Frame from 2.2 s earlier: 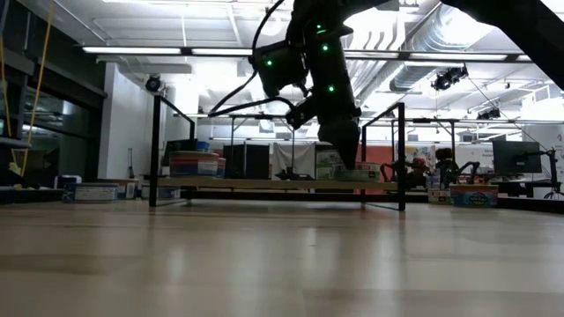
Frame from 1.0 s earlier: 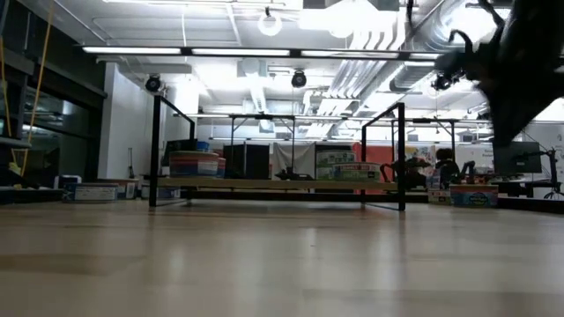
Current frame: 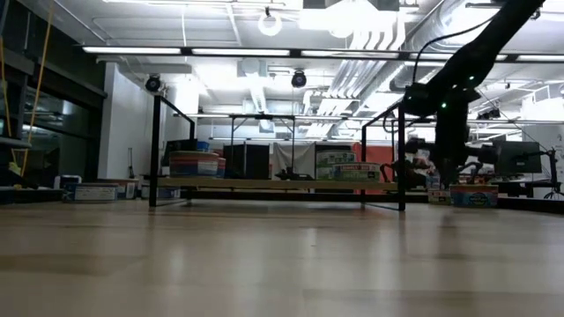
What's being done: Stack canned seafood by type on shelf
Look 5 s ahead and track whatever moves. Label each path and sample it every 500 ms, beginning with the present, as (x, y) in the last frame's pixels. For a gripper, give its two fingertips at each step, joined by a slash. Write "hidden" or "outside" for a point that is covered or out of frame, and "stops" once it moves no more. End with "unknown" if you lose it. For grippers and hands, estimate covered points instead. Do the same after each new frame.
green tuna can: (443, 197) (440, 198) (440, 198) (456, 200) (484, 201) (521, 204) (542, 205) (532, 209) (521, 212) (511, 216) (290, 209)
blue and orange can: (474, 195) (476, 196) (480, 196) (503, 197) (534, 198) (561, 200) hidden hidden hidden hidden hidden
black-framed wooden shelf: (278, 169) (278, 169) (278, 169) (278, 169) (278, 169) (277, 169) (272, 169) (269, 169) (266, 169) stops
robot's right gripper: (444, 183)/(445, 183) (451, 190)/(451, 190) (442, 199)/(442, 199) (471, 199)/(471, 199) (497, 198)/(497, 198) (551, 198)/(551, 198) outside outside outside (533, 220)/(533, 220) (299, 152)/(299, 152)

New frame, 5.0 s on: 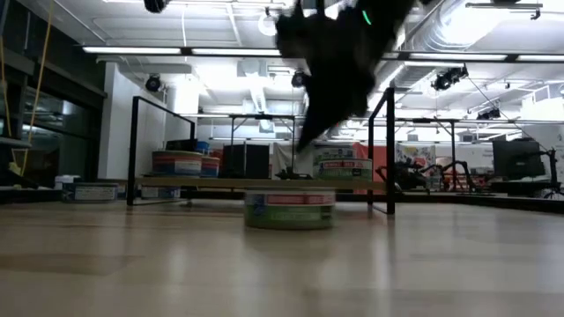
green tuna can: (290, 209) (283, 208) (283, 208) (273, 195) (269, 184) (273, 179) (274, 179) (274, 179) (274, 179) (280, 154) (300, 115)
robot's left gripper: outside (230, 80)/(230, 80) (250, 176)/(250, 176) (245, 190)/(245, 190) (240, 196)/(240, 196) (234, 197)/(234, 197) (187, 103)/(187, 103) outside outside outside outside
robot's right gripper: (299, 152)/(299, 152) (410, 154)/(410, 154) (361, 217)/(361, 217) (323, 189)/(323, 189) (279, 131)/(279, 131) (258, 88)/(258, 88) (304, 79)/(281, 91) (296, 122)/(246, 118) (305, 153)/(254, 146) (283, 157)/(263, 152) (310, 105)/(309, 99)

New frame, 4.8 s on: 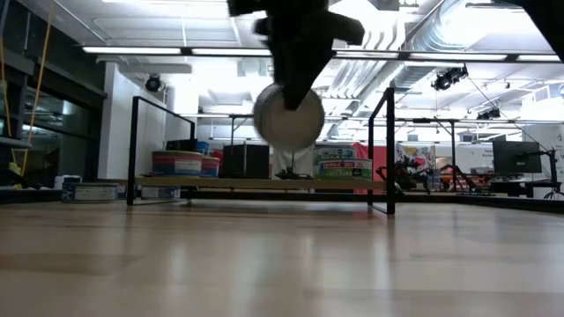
green tuna can: (289, 116) (317, 112) (344, 114) (364, 118) (355, 134) (358, 139) (362, 141) (363, 148) stops
black-framed wooden shelf: (263, 169) (263, 169) (263, 169) (279, 169) stops
robot's right gripper: (291, 106)/(284, 102) (328, 125)/(328, 117) (338, 97)/(340, 90) (360, 111)/(362, 104) (348, 129)/(349, 121) (356, 137)/(357, 125) (362, 145)/(363, 135) (362, 150)/(364, 137) (346, 133)/(350, 121) (455, 119)/(414, 135) outside

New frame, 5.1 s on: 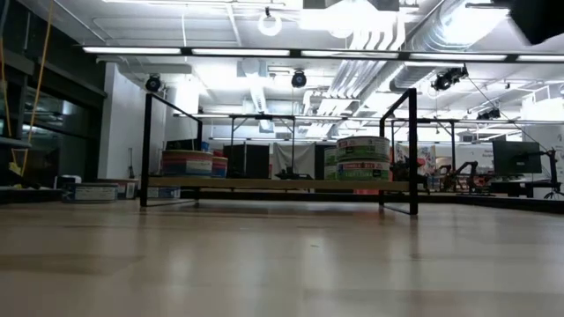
green tuna can: hidden hidden hidden (92, 207) (128, 206) (128, 206) (133, 206) (226, 212) (241, 215) (227, 200) (204, 173)
robot's left gripper: outside outside outside (121, 177)/(121, 177) (192, 59)/(192, 59) (84, 144)/(84, 144) (108, 181)/(108, 181) (204, 189)/(204, 189) (181, 113)/(181, 113) (198, 185)/(198, 185) (173, 210)/(173, 210)
robot's right gripper: outside (501, 144)/(499, 146) (470, 143)/(470, 143) outside (478, 63)/(478, 63) (285, 116)/(285, 116) (262, 202)/(262, 202) (285, 217)/(285, 217) (329, 241)/(329, 241) (316, 232)/(316, 232) (236, 106)/(236, 106)

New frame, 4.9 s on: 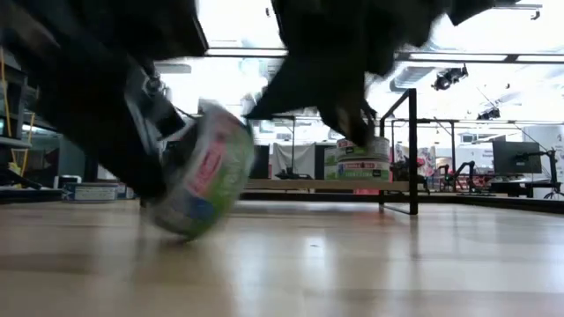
green tuna can: (202, 173) (211, 176) (220, 179) (220, 179) (217, 177) (216, 177) (218, 177) (219, 178) (222, 174) (257, 135) (359, 54)
robot's left gripper: (169, 204)/(169, 204) (168, 199)/(168, 199) (116, 56)/(116, 56) (99, 12)/(99, 12) (99, 12)/(99, 12) (99, 12)/(99, 12) (100, 11)/(100, 11) (100, 11)/(100, 11) (100, 11)/(100, 11) (100, 11)/(100, 11) outside
robot's right gripper: (249, 127)/(249, 127) (264, 80)/(264, 80) outside/(204, 16) (130, 3)/(176, 50) outside/(172, 46) (223, 62)/(279, 84) (201, 101)/(256, 121) (208, 134)/(262, 149) (196, 160)/(252, 177) (251, 105)/(272, 112) (358, 49)/(369, 51)

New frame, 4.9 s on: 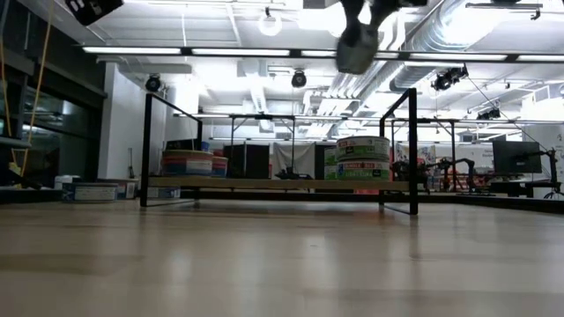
green tuna can: (357, 49) (365, 87) (346, 125) (344, 131) (346, 132) (348, 134) (351, 138) (346, 141) (340, 140) stops
robot's left gripper: (120, 3)/(120, 3) outside outside outside outside outside outside outside outside outside outside
robot's right gripper: (350, 45)/(361, 47) (362, 87)/(369, 91) (340, 123)/(343, 130) (338, 120)/(338, 128) (334, 121)/(334, 130) (347, 129)/(348, 139) (350, 134)/(354, 154) (344, 134)/(346, 156) (338, 133)/(340, 153) (341, 133)/(344, 152) (337, 130)/(338, 146)

